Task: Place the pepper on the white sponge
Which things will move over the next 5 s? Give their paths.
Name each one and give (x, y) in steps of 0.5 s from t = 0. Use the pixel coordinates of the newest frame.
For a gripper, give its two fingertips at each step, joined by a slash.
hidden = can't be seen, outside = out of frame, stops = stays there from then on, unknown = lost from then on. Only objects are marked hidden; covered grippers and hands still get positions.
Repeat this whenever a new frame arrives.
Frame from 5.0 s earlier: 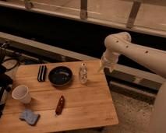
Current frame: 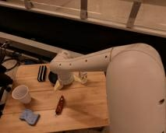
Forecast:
robot's right gripper: (58, 91)/(79, 83) (57, 92)/(78, 84) (57, 93)/(78, 85) (56, 95)/(77, 87) (56, 96)/(77, 88) (55, 97)/(76, 89) (49, 98)/(70, 92) (48, 101)/(69, 96) (53, 101)/(67, 97) (52, 102)/(69, 99) (54, 104)/(70, 101)

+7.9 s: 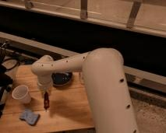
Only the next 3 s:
dark red pepper: (46, 101) (36, 96) (38, 99) (36, 105) (34, 110) (32, 112) (32, 113)
robot's right gripper: (45, 96)/(46, 95) (35, 92)/(37, 92) (38, 96)/(39, 95) (34, 101)/(36, 100) (31, 107)/(32, 106) (24, 110)/(27, 108) (21, 114)/(34, 106)

